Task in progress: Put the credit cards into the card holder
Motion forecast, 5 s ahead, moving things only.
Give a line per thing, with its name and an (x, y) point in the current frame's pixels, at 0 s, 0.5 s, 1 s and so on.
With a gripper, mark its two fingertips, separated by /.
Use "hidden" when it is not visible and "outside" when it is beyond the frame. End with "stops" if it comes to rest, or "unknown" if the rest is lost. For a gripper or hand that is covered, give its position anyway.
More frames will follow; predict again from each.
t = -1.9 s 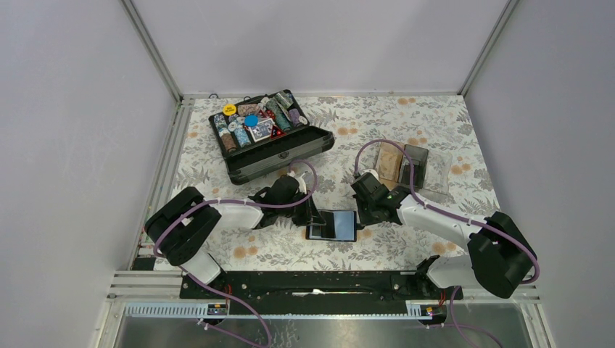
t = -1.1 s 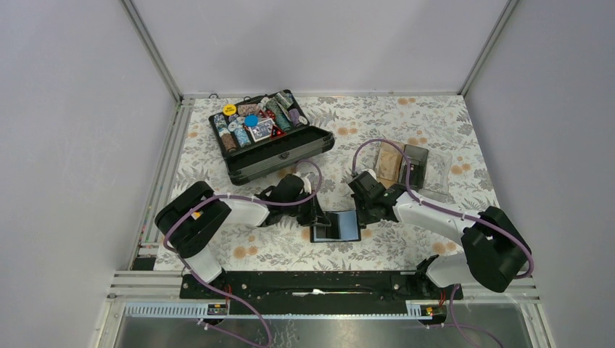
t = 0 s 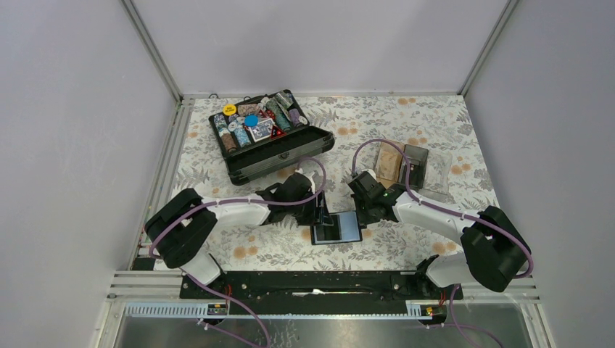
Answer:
robot's left gripper: (321, 224)/(332, 223) (329, 227)/(339, 226) (335, 227)/(345, 226) (340, 226)/(350, 225) (331, 217)/(346, 216) (309, 231)/(325, 230) (312, 232)/(322, 231) (314, 232)/(321, 231) (315, 232)/(321, 231) (308, 231)/(321, 230) (287, 228)/(311, 227)
robot's right gripper: (363, 220)/(363, 220) (363, 220)/(363, 220) (363, 220)/(363, 220) (363, 220)/(363, 220) (359, 217)/(367, 216) (355, 229)/(359, 228) (352, 230)/(356, 229) (347, 227)/(350, 227) (341, 226)/(344, 226) (329, 228)/(333, 228) (318, 227)/(329, 224)

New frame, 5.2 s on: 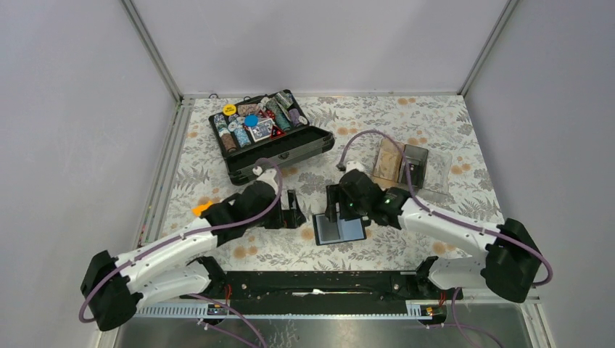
gold card with black stripe: hidden hidden hidden hidden hidden hidden hidden hidden (387, 162) (353, 214) (347, 225)
robot's left gripper: (280, 218)/(304, 218) (251, 189)/(277, 190) (243, 188)/(270, 188) (242, 189)/(268, 188) (242, 189)/(267, 188) (243, 189)/(268, 187) (245, 190)/(269, 188) (246, 192)/(269, 190) (272, 218)/(294, 216) (295, 229)/(313, 225) (302, 229)/(317, 224)
robot's right gripper: (327, 214)/(345, 210) (392, 167)/(416, 173) (423, 166)/(440, 174) (415, 168)/(428, 174) (415, 164)/(427, 170) (419, 163)/(425, 166) (424, 163)/(425, 164) (437, 162)/(437, 162) (391, 157)/(391, 157) (353, 215)/(353, 215) (350, 223)/(350, 223)

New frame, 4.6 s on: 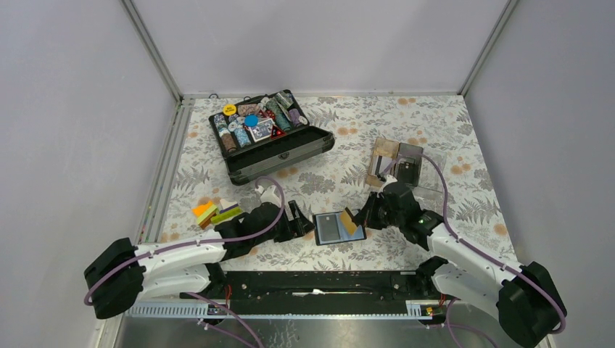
gold card with black stripe: (350, 221) (347, 225) (345, 228) (345, 230) (343, 231) (340, 229) (337, 226) (335, 224) (331, 222) stops
robot's left gripper: (297, 230)/(314, 225) (302, 229)/(318, 224) (303, 229)/(317, 224) (303, 230)/(318, 225) (305, 233)/(318, 229) (311, 231)/(318, 229) stops
robot's right gripper: (353, 219)/(353, 219) (350, 223)/(350, 223) (351, 226)/(351, 226) (351, 226)/(351, 226) (350, 230)/(350, 230) (347, 228)/(347, 228) (345, 226)/(345, 226) (343, 222)/(343, 222) (337, 221)/(337, 221) (337, 221)/(347, 221) (330, 222)/(338, 221)

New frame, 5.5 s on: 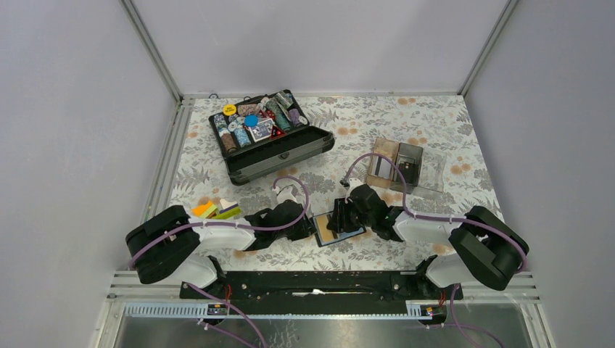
robot's left gripper: (313, 230)/(316, 229) (306, 229)/(313, 228) (275, 214)/(299, 211) (247, 191)/(272, 189) (244, 192)/(269, 189) (244, 192)/(268, 188) (244, 192)/(268, 189) (245, 193)/(268, 190) stops
robot's right gripper: (327, 227)/(334, 225) (324, 227)/(336, 224) (360, 185)/(384, 185) (410, 160)/(433, 169) (411, 161)/(430, 169) (406, 163)/(421, 170) (408, 160)/(422, 166) (412, 159)/(420, 163) (417, 161)/(419, 162) (428, 162)/(428, 162) (437, 145)/(437, 145)

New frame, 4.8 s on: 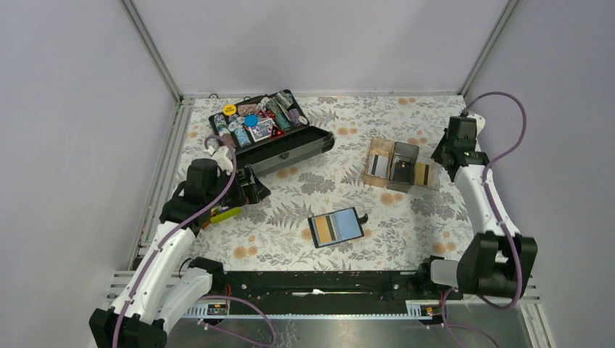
gold credit card: hidden (369, 160) (331, 178) (328, 193) (325, 207) (322, 221) (329, 224) stops
robot's left gripper: (246, 195)/(269, 191) (274, 192)/(290, 189) (308, 191)/(318, 190) (320, 186)/(322, 185) (321, 188)/(321, 188) (320, 220)/(320, 220) (330, 223)/(330, 223) (330, 225)/(331, 225) stops
robot's right gripper: (441, 155)/(441, 155) (377, 160)/(377, 160) (344, 179)/(344, 179) (340, 182)/(340, 182) (337, 188)/(342, 187) (354, 214)/(371, 215) (362, 218)/(373, 218) (368, 216)/(368, 216) stops

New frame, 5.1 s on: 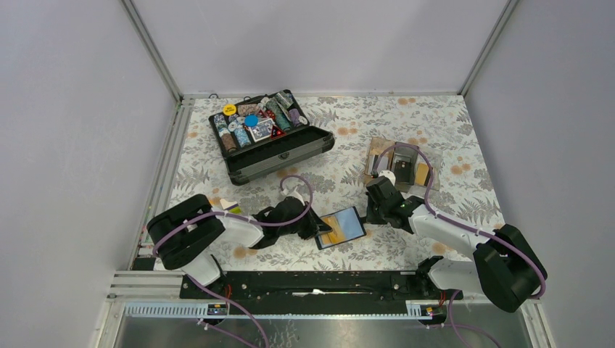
robot's right gripper: (369, 217)/(369, 217) (369, 217)/(369, 217) (369, 218)/(369, 218) (368, 216)/(373, 216) (357, 217)/(368, 216) (359, 226)/(366, 226) (361, 227)/(361, 227) stops

